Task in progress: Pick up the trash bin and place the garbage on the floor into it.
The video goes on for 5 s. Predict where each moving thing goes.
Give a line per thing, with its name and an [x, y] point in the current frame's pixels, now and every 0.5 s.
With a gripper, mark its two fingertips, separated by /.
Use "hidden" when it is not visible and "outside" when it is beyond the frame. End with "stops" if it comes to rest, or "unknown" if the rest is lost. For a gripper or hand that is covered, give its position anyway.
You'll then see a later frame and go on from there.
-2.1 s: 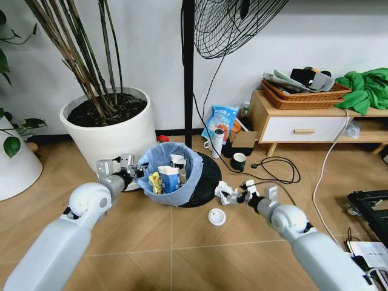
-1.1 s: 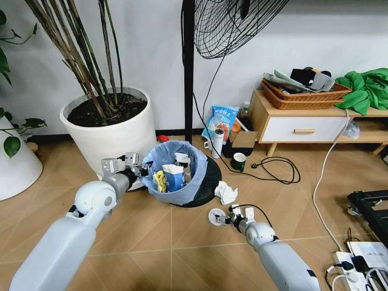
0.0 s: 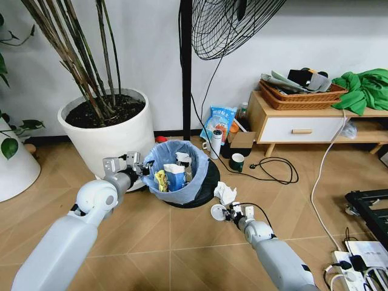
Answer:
white round cup lid: [219, 212] [219, 213] [221, 210] [228, 190] [227, 167] [209, 159] [192, 152] [180, 158] [172, 168] stops
robot's left gripper: [153, 162]/[153, 162] [153, 163]/[153, 163] [153, 163]/[153, 163] [153, 166]/[153, 166] [152, 170]/[152, 170] [158, 169]/[158, 169] [159, 161]/[159, 161] [160, 161]/[160, 161] [158, 161]/[158, 161] [152, 163]/[152, 163] [154, 162]/[154, 162]
robot's right gripper: [225, 214]/[222, 214] [224, 215]/[224, 215] [225, 213]/[225, 213] [230, 188]/[230, 188] [244, 151]/[244, 151] [224, 118]/[224, 119] [197, 131]/[197, 131] [191, 143]/[185, 147] [210, 131]/[195, 138] [243, 151]/[226, 155] [241, 185]/[226, 188]

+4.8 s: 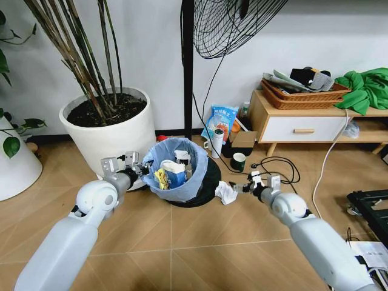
trash bin with blue liner: [175, 170] [176, 171] [178, 172] [179, 172] [179, 172] [178, 172] [178, 173] [179, 176] [183, 176] stops
white round cup lid: [169, 167] [170, 168] [172, 168] [173, 168] [172, 168] [172, 167] [172, 169] [173, 172] [177, 172] [177, 170] [176, 167]
crumpled white paper: [226, 193] [226, 193] [225, 192] [224, 193] [225, 195] [229, 192] [235, 174] [234, 143] [214, 120] [194, 128] [188, 138]
robot's left gripper: [153, 162]/[153, 162] [156, 162]/[156, 162] [157, 163]/[157, 163] [157, 162]/[157, 162] [157, 161]/[157, 161] [156, 161]/[156, 161] [156, 164]/[156, 164] [157, 168]/[157, 168] [161, 166]/[162, 166] [161, 163]/[161, 163] [160, 161]/[160, 161]
robot's right gripper: [246, 179]/[230, 182] [237, 190]/[222, 193] [235, 193]/[220, 194] [232, 191]/[221, 191] [228, 194]/[225, 194] [231, 192]/[230, 192] [238, 172]/[238, 172] [245, 140]/[245, 141] [221, 118]/[221, 118] [192, 133]/[192, 133] [184, 150]/[184, 151]

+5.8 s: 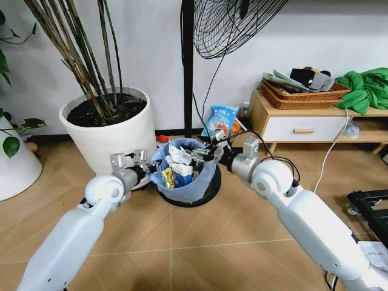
robot's right gripper: [198, 137]/[184, 145] [225, 126]/[206, 133] [260, 143]/[238, 146] [267, 158]/[244, 160] [268, 164]/[244, 166] [268, 165]/[244, 168] [266, 166]/[242, 169] [263, 167]/[239, 170] stops

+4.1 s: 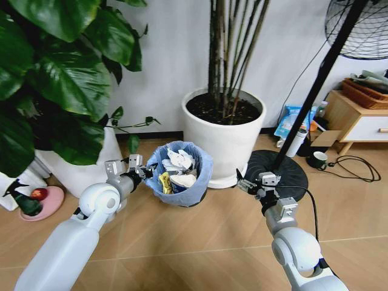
robot's right gripper: [263, 166]/[239, 170] [262, 167]/[238, 170] [262, 168]/[238, 171] [262, 168]/[238, 172] [262, 169]/[237, 172] [261, 171]/[236, 174] [259, 172]/[235, 176] stops

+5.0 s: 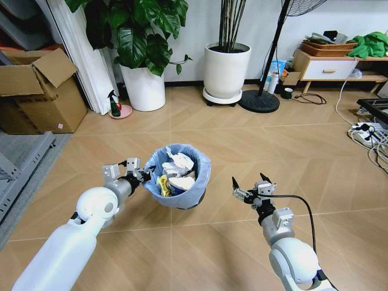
trash bin with blue liner: [177, 176] [178, 176] [178, 177] [178, 178] [177, 178] [175, 178] [159, 190] [136, 212] [133, 222] stops
white round cup lid: [170, 169] [170, 169] [171, 170] [170, 170] [170, 170] [168, 171] [152, 183] [130, 205] [127, 214] stops
crumpled white paper: [181, 160] [181, 160] [181, 161] [181, 162] [181, 162] [178, 162] [163, 174] [142, 194] [138, 203] stops
robot's left gripper: [155, 168]/[155, 168] [155, 168]/[155, 168] [155, 168]/[155, 168] [155, 169]/[155, 169] [155, 169]/[155, 169] [155, 169]/[155, 169] [155, 170]/[155, 170] [138, 179]/[138, 179] [108, 212]/[108, 212] [108, 219]/[108, 219] [104, 220]/[115, 217]

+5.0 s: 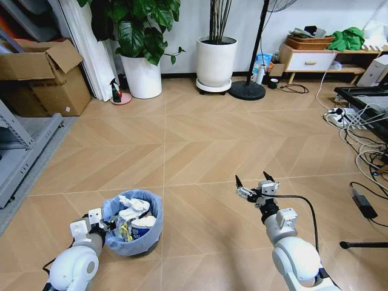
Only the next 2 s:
robot's left gripper: [104, 220]/[115, 217] [99, 222]/[121, 216] [100, 220]/[123, 214] [99, 214]/[123, 207] [91, 207]/[115, 199]
robot's right gripper: [262, 173]/[238, 177] [261, 173]/[238, 176] [262, 172]/[238, 176] [262, 172]/[238, 175] [272, 167]/[246, 170]

